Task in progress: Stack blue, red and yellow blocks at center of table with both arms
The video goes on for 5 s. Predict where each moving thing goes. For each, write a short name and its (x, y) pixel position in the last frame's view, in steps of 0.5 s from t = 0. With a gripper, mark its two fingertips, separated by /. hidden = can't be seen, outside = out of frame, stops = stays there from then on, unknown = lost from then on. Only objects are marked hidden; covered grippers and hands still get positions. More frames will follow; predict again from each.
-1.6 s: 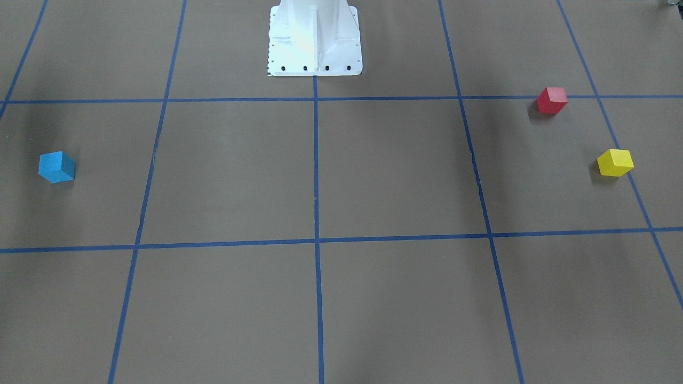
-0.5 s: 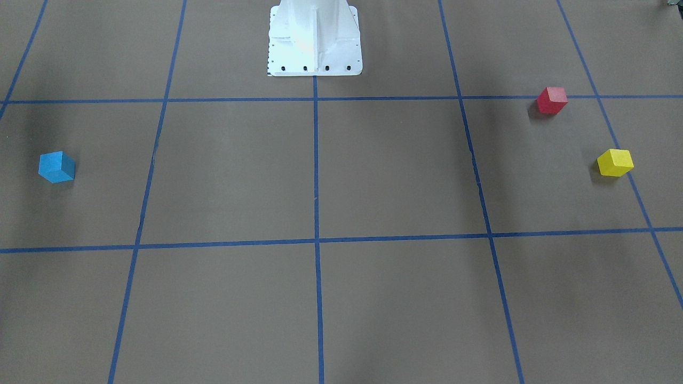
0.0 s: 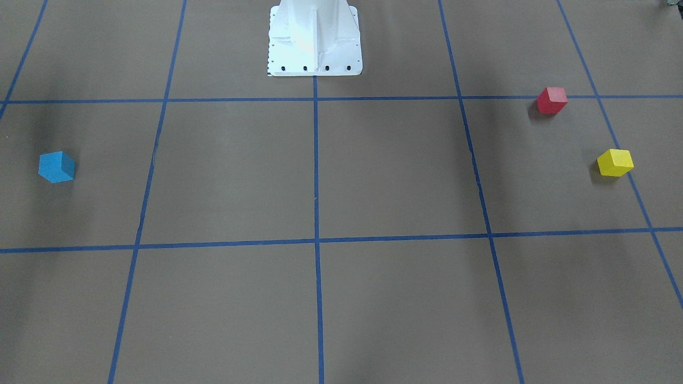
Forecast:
blue block: (57, 166) (57, 166) (57, 166) (57, 166) (57, 166) (66, 171) (80, 177) (95, 184) (201, 186) (265, 189) (309, 191)
robot's right gripper: outside (31, 156)/outside (58, 155)/(18, 159) (64, 159)/(24, 165) (68, 161)/(30, 167) (79, 161)/(44, 166) (78, 167)/(57, 170) (107, 180)/(87, 183) (217, 187)/(196, 188) (305, 186)/(284, 186) (320, 191)/(299, 191)

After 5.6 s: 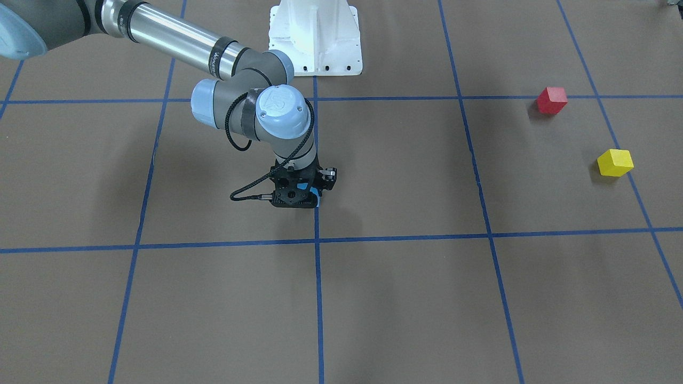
robot's left gripper: outside outside outside outside outside outside outside/(658, 137) (630, 121)/(598, 121) (590, 116)/(560, 119) (578, 107)/(548, 109) (570, 101)/(540, 102)
robot's right gripper: (320, 193)/(299, 193) (321, 193)/(300, 193) (324, 192)/(304, 193) (325, 193)/(305, 194) (326, 195)/(306, 195) (332, 193)/(300, 195) (332, 187)/(294, 190) (279, 167)/(239, 169) (269, 166)/(230, 168) stops

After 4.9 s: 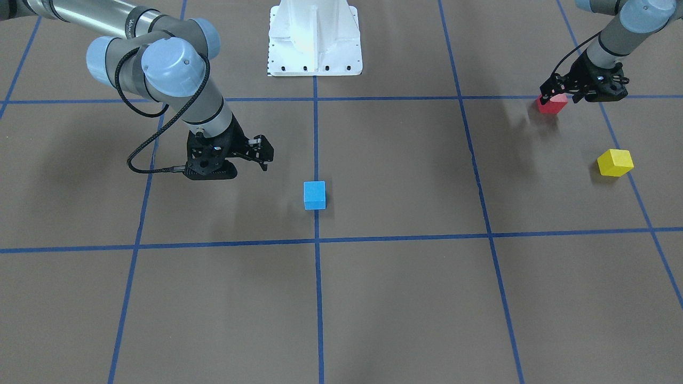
red block: (552, 101) (548, 102) (545, 102) (496, 119) (442, 139) (393, 159) (344, 178) (316, 189) stops
robot's left gripper: (572, 102)/(542, 103) (563, 101)/(535, 100) (554, 103)/(536, 102) (517, 115)/(500, 113) (432, 142)/(412, 140) (369, 174)/(346, 172) (333, 190)/(310, 187) (327, 190)/(304, 188) stops
robot's right gripper: (264, 168)/(226, 169) (264, 168)/(226, 169) (265, 167)/(226, 169) (242, 174)/(203, 177) (175, 190)/(134, 195) (117, 198)/(73, 199) (82, 196)/(38, 197) stops

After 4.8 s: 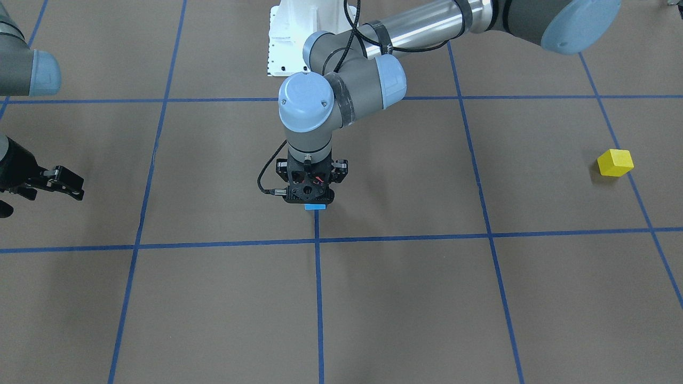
robot's left gripper: (325, 186)/(303, 185) (326, 186)/(303, 185) (325, 185)/(303, 185) (325, 184)/(302, 185) (325, 185)/(302, 185) (326, 186)/(303, 187) (325, 186)/(303, 187) (328, 186)/(300, 186) (337, 179)/(298, 179) (426, 155)/(385, 151) (576, 155)/(534, 148)

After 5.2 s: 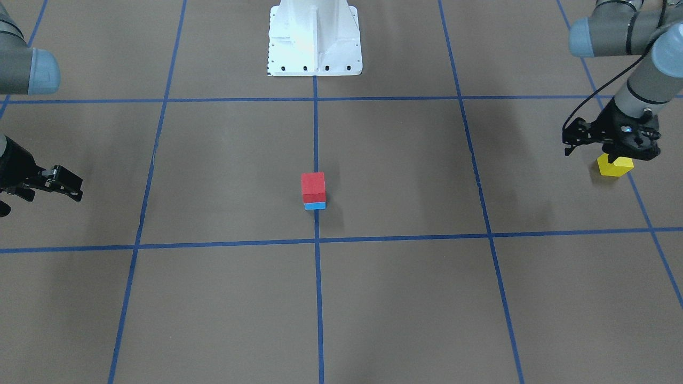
yellow block: (615, 162) (615, 162) (615, 162) (615, 162) (615, 162) (615, 162) (615, 162) (600, 166) (500, 162) (391, 158) (344, 164)
robot's left gripper: (609, 161)/(569, 154) (662, 167)/(622, 160) (660, 165)/(622, 161) (651, 164)/(616, 161) (645, 169)/(610, 165) (631, 169)/(598, 165) (626, 169)/(595, 165) (607, 172)/(588, 170) (518, 184)/(499, 182) (402, 164)/(379, 164) (334, 170)/(309, 171)

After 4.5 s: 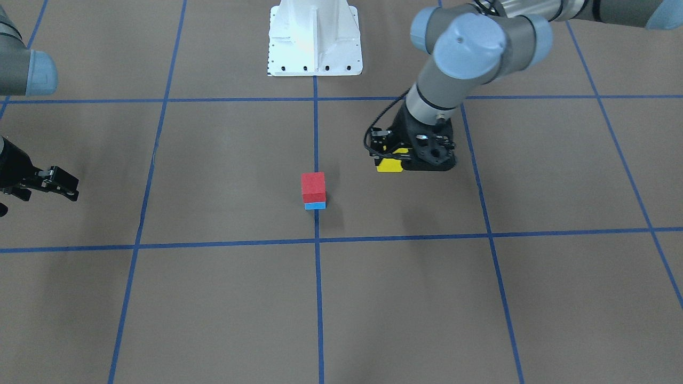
yellow block: (391, 158) (344, 164) (314, 170) (313, 173) stops
robot's left gripper: (402, 164)/(379, 164) (334, 170)/(309, 171) (325, 177)/(300, 178) (325, 180)/(301, 182) (325, 180)/(301, 182) (325, 183)/(301, 184) (325, 183)/(301, 184) (331, 181)/(295, 183) (338, 164)/(294, 165) (469, 154)/(425, 149) (658, 174)/(610, 164)
robot's right gripper: (75, 197)/(31, 197) (73, 196)/(30, 196) (73, 196)/(29, 196) (73, 196)/(29, 195) (73, 196)/(29, 196) (73, 196)/(29, 196) (73, 196)/(29, 196) (73, 197)/(29, 196) (74, 197)/(30, 196) (51, 189)/(7, 189) outside

